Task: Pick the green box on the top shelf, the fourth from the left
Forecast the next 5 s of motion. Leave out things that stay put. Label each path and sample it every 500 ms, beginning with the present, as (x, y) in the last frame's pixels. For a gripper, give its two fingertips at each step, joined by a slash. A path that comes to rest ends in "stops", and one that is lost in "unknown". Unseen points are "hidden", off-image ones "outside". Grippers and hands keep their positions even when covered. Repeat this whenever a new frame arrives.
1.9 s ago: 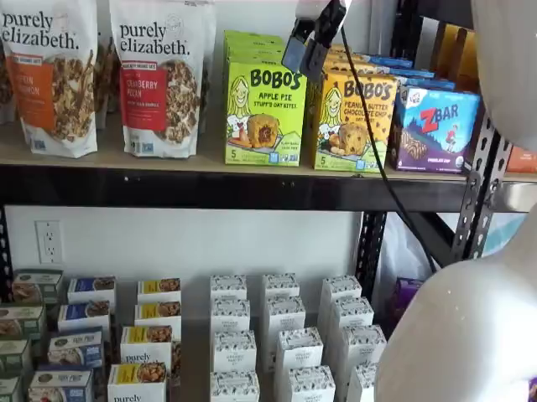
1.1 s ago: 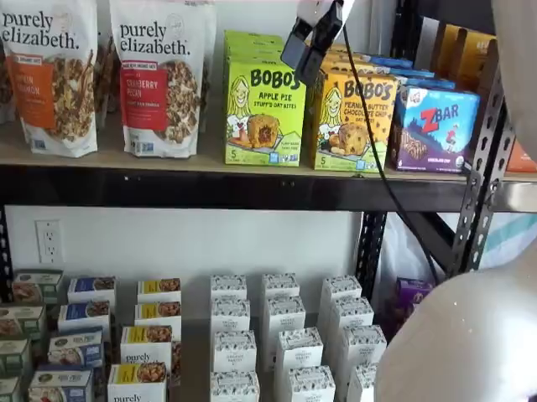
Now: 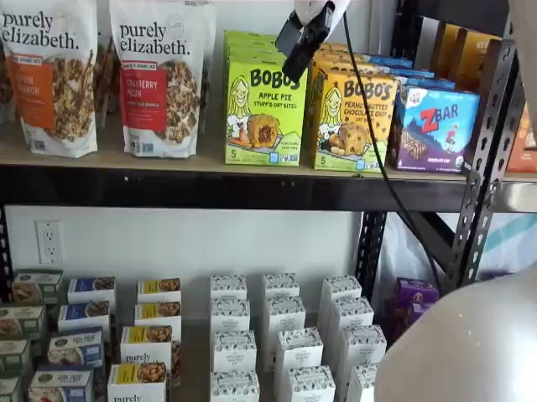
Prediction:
robot gripper: (290, 78)/(281, 51) (287, 77)/(280, 50) (285, 78)/(279, 49) (285, 80)/(279, 52) (285, 82)/(279, 54) (287, 85)/(280, 57) (288, 89)/(280, 63) (287, 92)/(279, 66) (286, 94)/(279, 68) (286, 96)/(280, 71) (285, 98)/(280, 73)

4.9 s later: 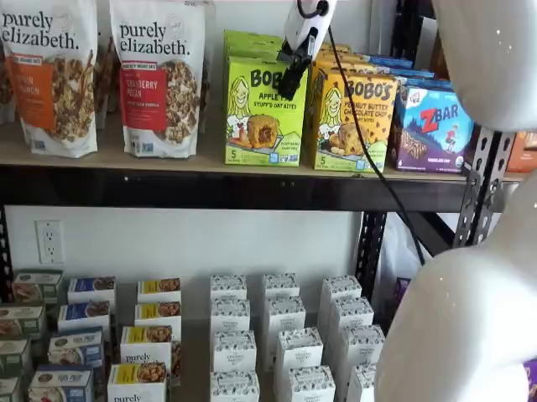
robot gripper: (285, 98)/(280, 73) (284, 99)/(280, 75) (284, 99)/(281, 78) (284, 99)/(281, 81) (284, 98)/(281, 84) (284, 98)/(281, 87) (284, 97)/(281, 86) (284, 95)/(281, 84) (285, 92)/(283, 82) (287, 90)/(284, 79) (289, 87)/(286, 77)

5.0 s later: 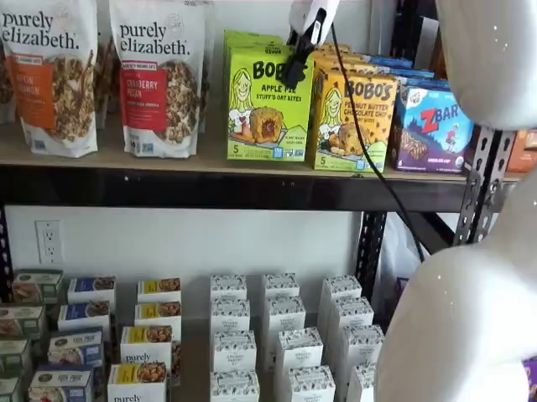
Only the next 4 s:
green Bobo's apple pie box: (269, 104) (276, 99) (282, 93) (294, 90) (304, 90) (313, 95) (322, 100) (328, 106) (331, 108)
robot gripper: (289, 87)/(286, 77) (296, 81)/(293, 71) (303, 74)/(299, 65) (315, 70)/(310, 60) (326, 70)/(321, 61) (336, 75)/(331, 65) (345, 80)/(339, 71) (352, 86)/(346, 77) (356, 89)/(350, 80)

